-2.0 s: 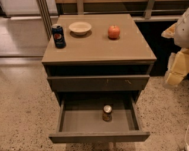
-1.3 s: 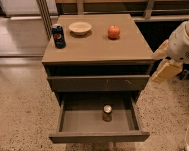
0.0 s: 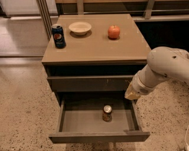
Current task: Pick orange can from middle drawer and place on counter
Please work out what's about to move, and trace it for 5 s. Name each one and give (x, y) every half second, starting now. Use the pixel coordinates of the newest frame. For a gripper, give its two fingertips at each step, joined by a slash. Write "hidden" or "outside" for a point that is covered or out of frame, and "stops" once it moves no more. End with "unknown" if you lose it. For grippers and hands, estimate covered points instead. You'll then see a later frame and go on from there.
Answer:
robot gripper: (126, 93)/(125, 97) (127, 100)/(126, 103) (127, 107)/(126, 110) (126, 110)/(126, 114) (125, 113)/(125, 117) (119, 111)/(118, 114) (113, 109)/(113, 112) (111, 105)/(109, 119) (111, 101)/(108, 123) (109, 100)/(105, 122) (106, 100)/(103, 121)

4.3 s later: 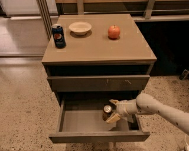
orange can: (107, 113) (107, 113) (107, 113) (107, 114) (107, 114) (107, 110) (108, 102) (110, 94) (113, 89) (118, 78) (121, 70)
robot gripper: (110, 101)/(106, 122) (107, 100)/(104, 121) (105, 102)/(103, 118) (104, 105)/(102, 116) (104, 106)/(102, 117) (103, 101)/(102, 112) (104, 92)/(102, 104) (106, 84)/(104, 96) (108, 78)/(106, 91) (113, 65)/(111, 79) (116, 55)/(113, 71)

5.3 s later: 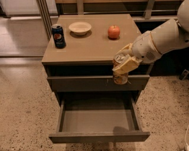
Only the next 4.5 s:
orange can: (120, 69) (126, 56) (131, 42) (133, 35) (132, 36) (132, 39) (132, 43) stops
robot gripper: (116, 55)/(113, 70) (123, 42)/(119, 56) (128, 29)/(124, 43) (131, 22)/(126, 35) (131, 25)/(126, 36) (131, 28)/(126, 37) (132, 32)/(126, 40) (131, 32)/(126, 41) (132, 32)/(126, 42) (132, 32)/(125, 43)

